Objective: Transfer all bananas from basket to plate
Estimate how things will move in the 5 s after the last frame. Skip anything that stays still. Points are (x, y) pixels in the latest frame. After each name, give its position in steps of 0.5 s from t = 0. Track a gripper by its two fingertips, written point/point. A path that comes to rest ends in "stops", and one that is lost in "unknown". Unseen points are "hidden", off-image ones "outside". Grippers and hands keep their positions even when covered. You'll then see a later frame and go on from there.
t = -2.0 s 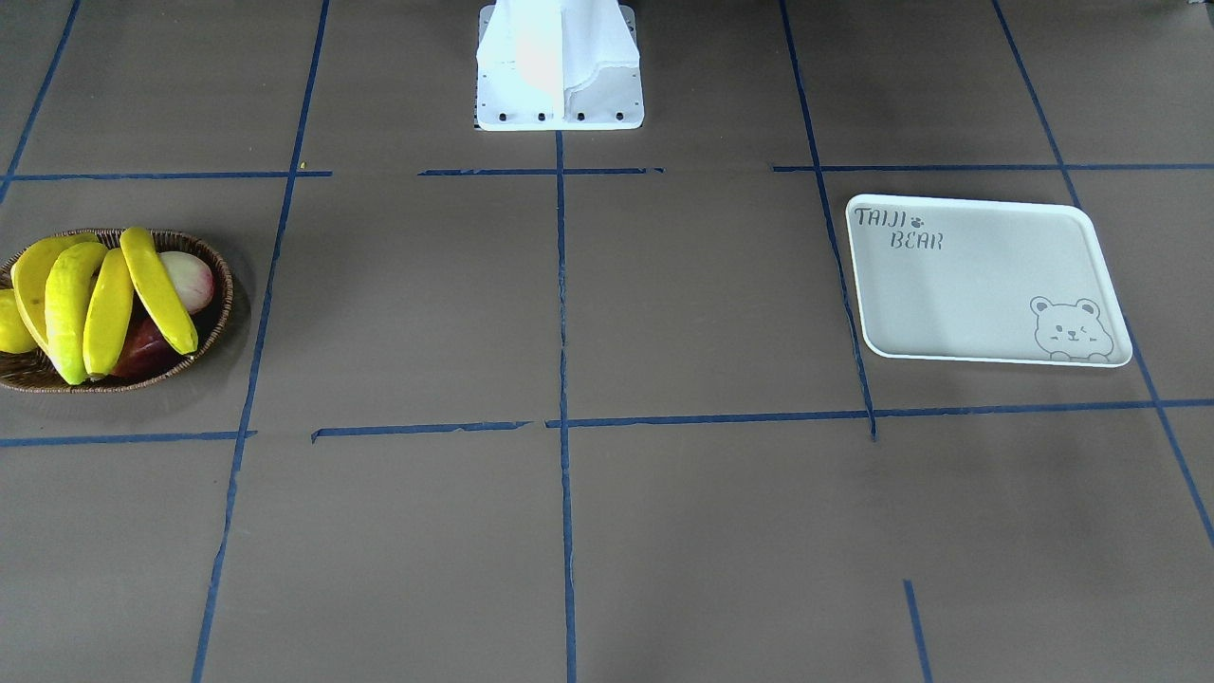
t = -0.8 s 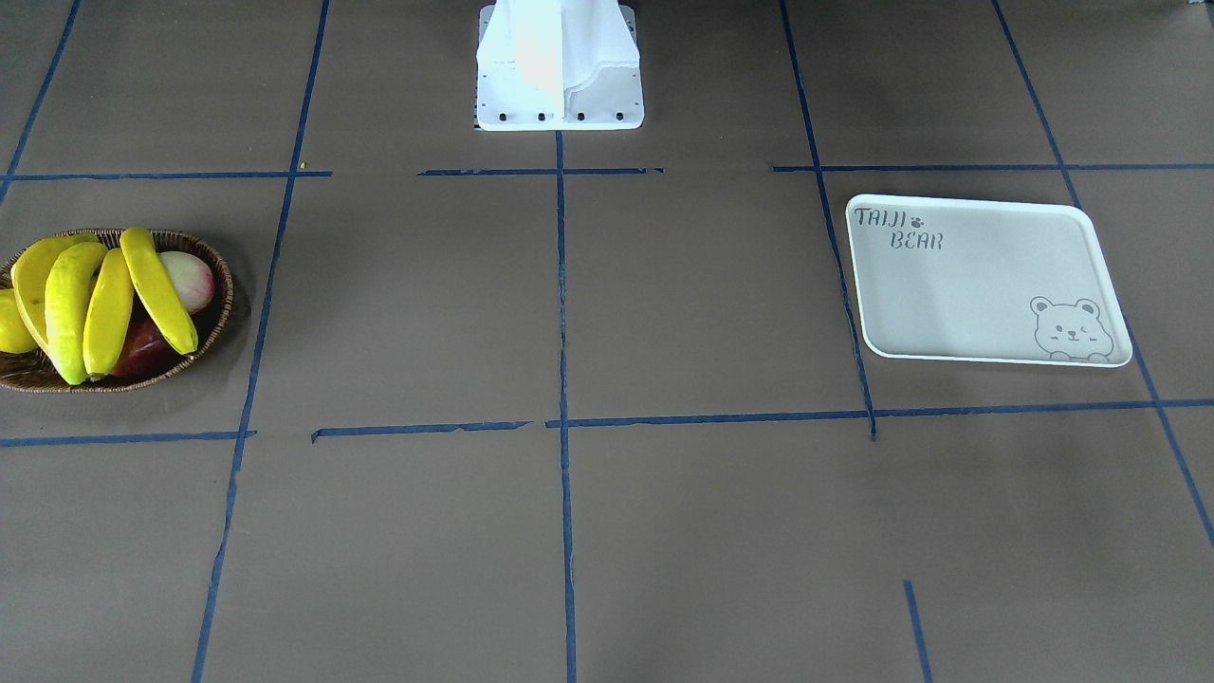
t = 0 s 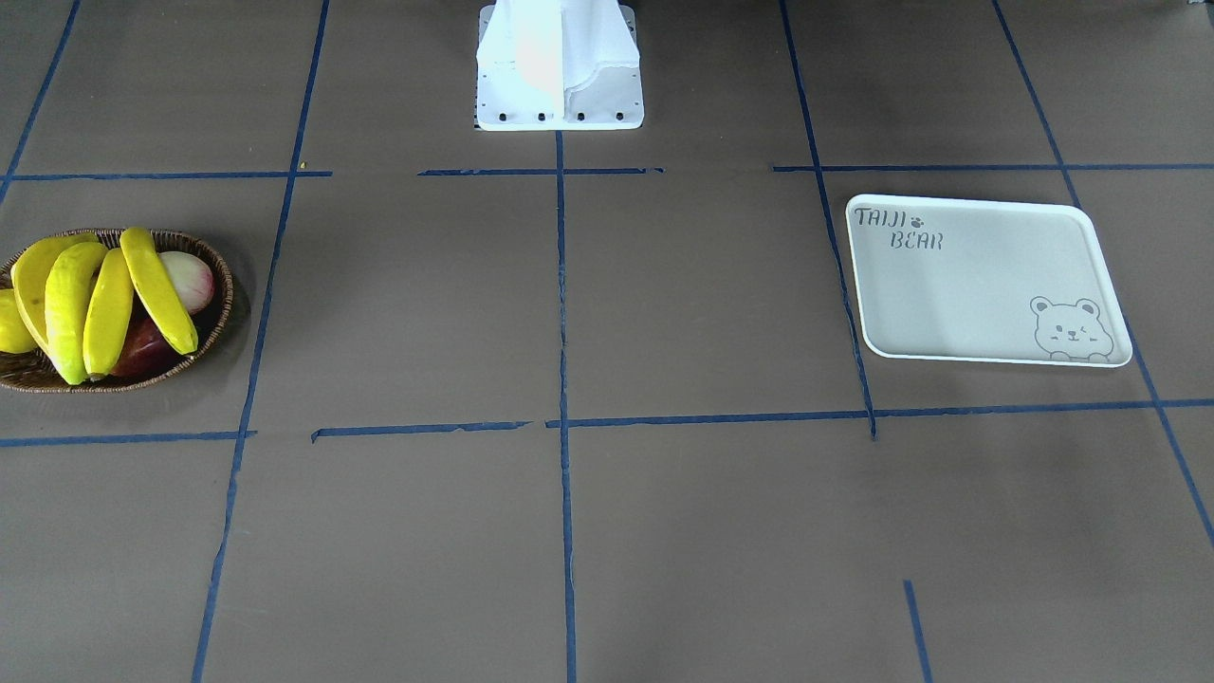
robot's right gripper: outside outside outside outside (76, 265)/outside (150, 250)/(64, 275) (184, 249)/(107, 272) (179, 258)/(114, 277) (182, 258)/(123, 277) (178, 259)/(122, 277) (159, 260)/(128, 269)

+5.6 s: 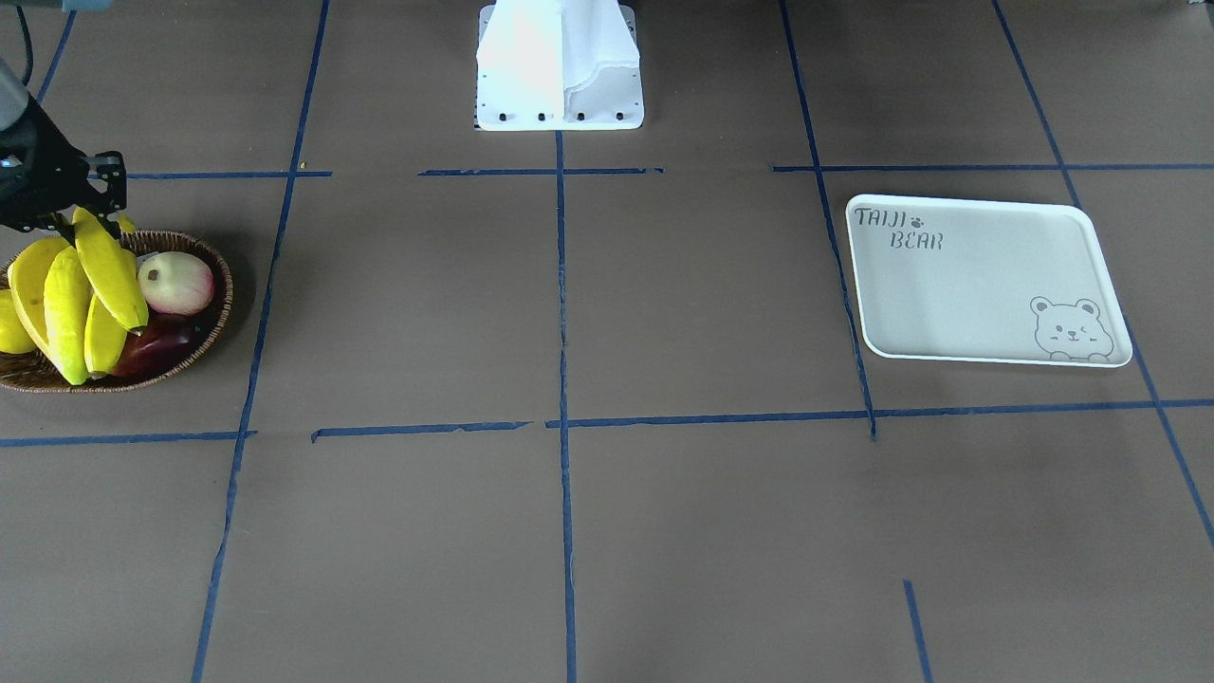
slender yellow banana: (110, 268) (217, 261) (379, 267) (455, 252) (503, 228) (540, 209) (545, 202) (551, 195) (552, 192) (587, 205) (696, 248)
robot's left gripper: outside outside (1106, 277)/(1059, 271) (858, 275)/(828, 271) (672, 231)/(637, 223) (622, 237)/(583, 230) (576, 227)/(536, 219) (557, 224)/(519, 216) (545, 231)/(529, 228) (553, 239)/(537, 237) (651, 290)/(636, 290)
robot's right gripper: (110, 223)/(77, 232) (215, 220)/(186, 226) (402, 240)/(377, 245) (495, 221)/(474, 229) (537, 194)/(515, 205) (557, 169)/(536, 180) (561, 163)/(540, 174) (563, 161)/(542, 173) (560, 155)/(539, 167) (567, 136)/(517, 166) (556, 126)/(500, 163)

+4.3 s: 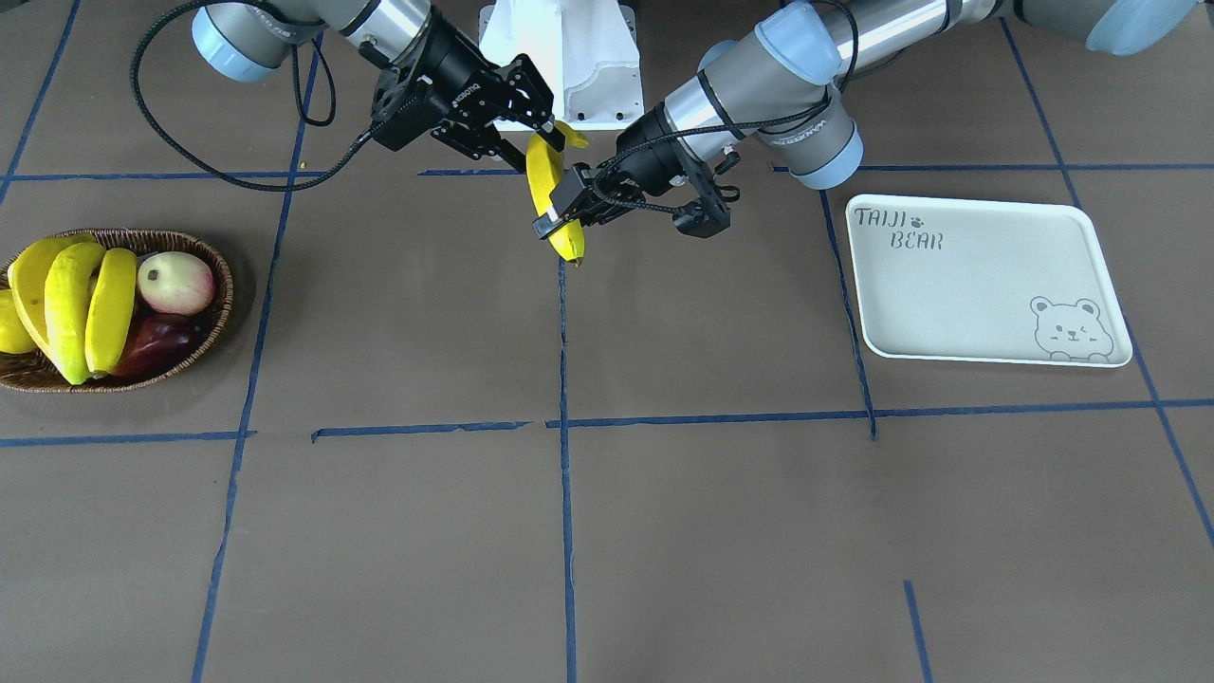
slender yellow banana: (552, 192) (661, 235) (797, 256) (988, 232) (1018, 259) (1030, 283) stops
robot's left gripper: (550, 236)/(535, 234) (592, 268)/(577, 267) (822, 313)/(807, 313) (998, 276)/(982, 275) (1036, 298)/(1018, 299) (1058, 307)/(1031, 308) (1103, 290)/(1062, 292) (1122, 290)/(1085, 290) (1116, 296)/(1077, 295) stops
robot's right gripper: (563, 145)/(527, 166) (564, 123)/(510, 159) (495, 163)/(437, 194) (361, 230)/(293, 249) (297, 229)/(223, 247) (289, 225)/(215, 243) (246, 229)/(169, 248) (140, 218)/(59, 238) (101, 214)/(35, 229) (90, 235)/(34, 248) (96, 253)/(42, 266)

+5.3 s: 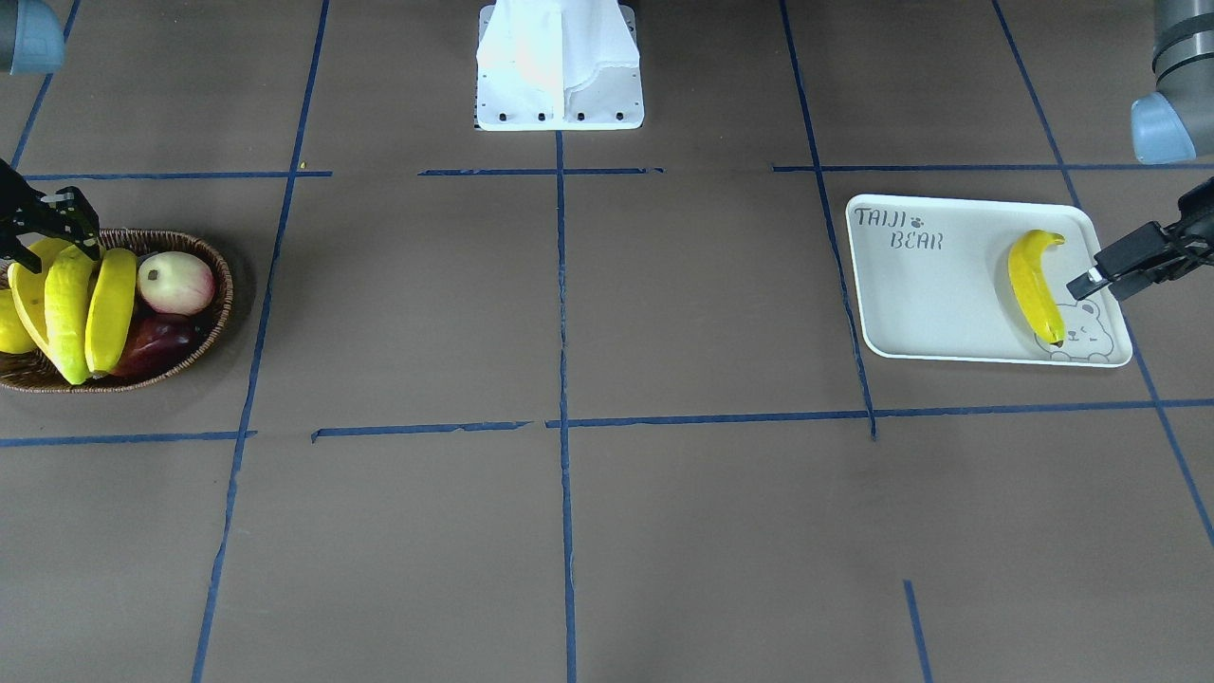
thick greenish-yellow banana: (68, 309) (69, 311) (69, 310) (64, 301) (60, 292) (261, 269) (487, 243) (519, 232) (550, 221) (558, 219) (609, 240)
robot's left gripper: (1109, 298)/(1070, 297) (1103, 301)/(1064, 300) (1103, 301)/(1063, 300) (1102, 302)/(1063, 302) (1094, 306)/(1053, 305) (982, 338)/(940, 342) (785, 307)/(750, 316) (635, 250)/(593, 251) (575, 229)/(530, 224) (554, 229)/(526, 225) (564, 240)/(546, 236)
robot's right gripper: (98, 258)/(44, 271) (97, 264)/(45, 276) (88, 271)/(60, 278) (41, 242)/(10, 249) (106, 235)/(79, 244) (347, 231)/(321, 238) (516, 194)/(492, 204) (569, 172)/(547, 184) (575, 167)/(554, 179) (576, 166)/(554, 178) (585, 153)/(541, 178)

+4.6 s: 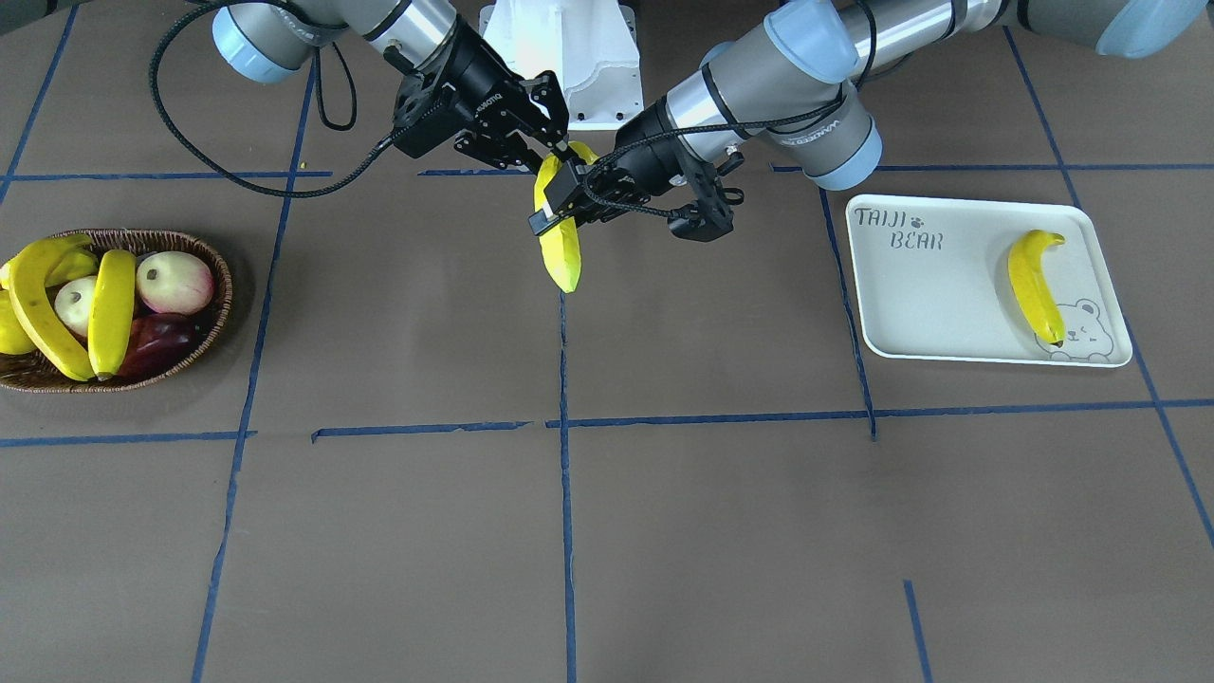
thick greenish-yellow banana: (560, 218) (625, 246) (725, 265) (898, 263) (974, 270) (997, 284) stops
robot's left gripper: (552, 231)/(532, 228) (574, 247)/(556, 245) (740, 298)/(725, 298) (918, 288)/(901, 287) (988, 278)/(969, 278) (1023, 277)/(976, 275) (1026, 277)/(973, 274) (1021, 281)/(968, 278) (1019, 283)/(966, 280) stops
robot's right gripper: (576, 166)/(554, 178) (586, 146)/(535, 176) (535, 147)/(476, 181) (365, 214)/(297, 242) (210, 249)/(133, 274) (123, 263)/(41, 289) (31, 257)/outside (4, 244)/outside (52, 248)/outside (62, 256)/(1, 272) (58, 264)/(25, 273)

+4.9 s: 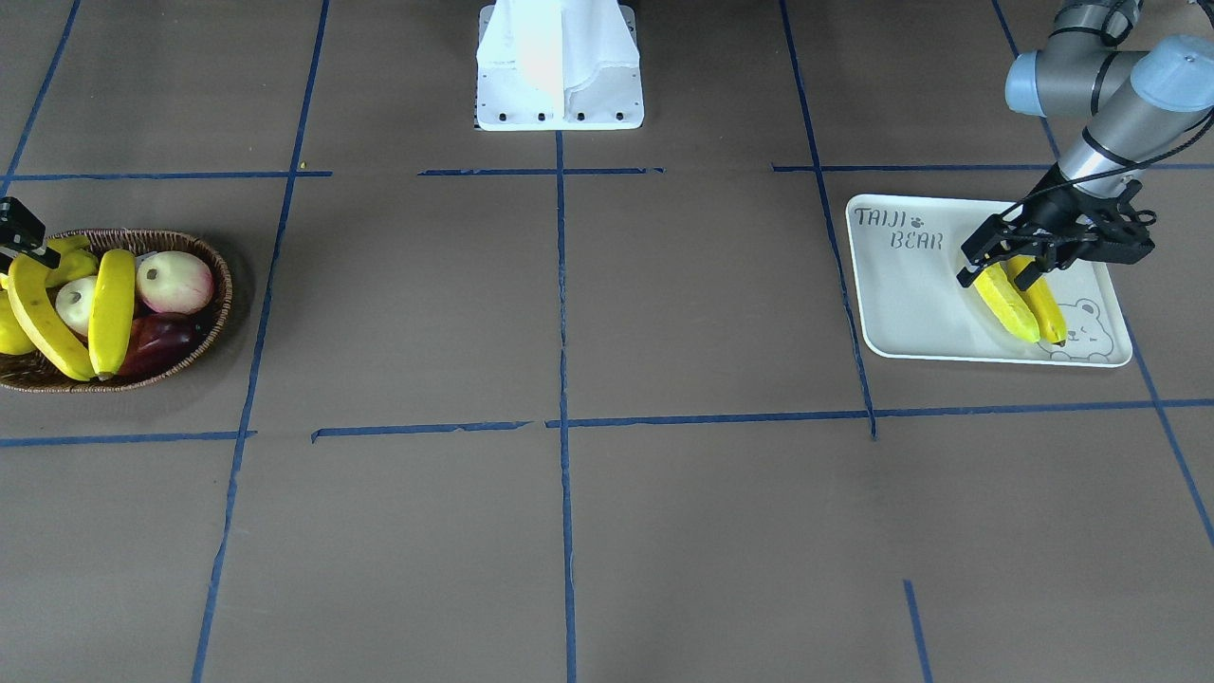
curved golden-yellow banana: (40, 309) hidden hidden hidden hidden hidden (528, 272) (548, 266) (565, 260) stops
robot's left gripper: (1013, 289)/(960, 286) (1013, 290)/(960, 286) (1010, 291)/(958, 288) (991, 300)/(941, 299) (923, 302)/(883, 303) (812, 290)/(784, 298) (679, 274)/(646, 287) (619, 259)/(580, 271) (594, 270)/(553, 284) (579, 286)/(548, 296) (570, 292)/(555, 295)
robot's right gripper: (61, 262)/(18, 273) (42, 255)/(14, 264) outside outside (165, 274)/(141, 285) (405, 250)/(380, 262) (532, 218)/(505, 231) (564, 207)/(537, 219) (565, 206)/(537, 218) (564, 204)/(537, 216) (566, 194)/(531, 211)

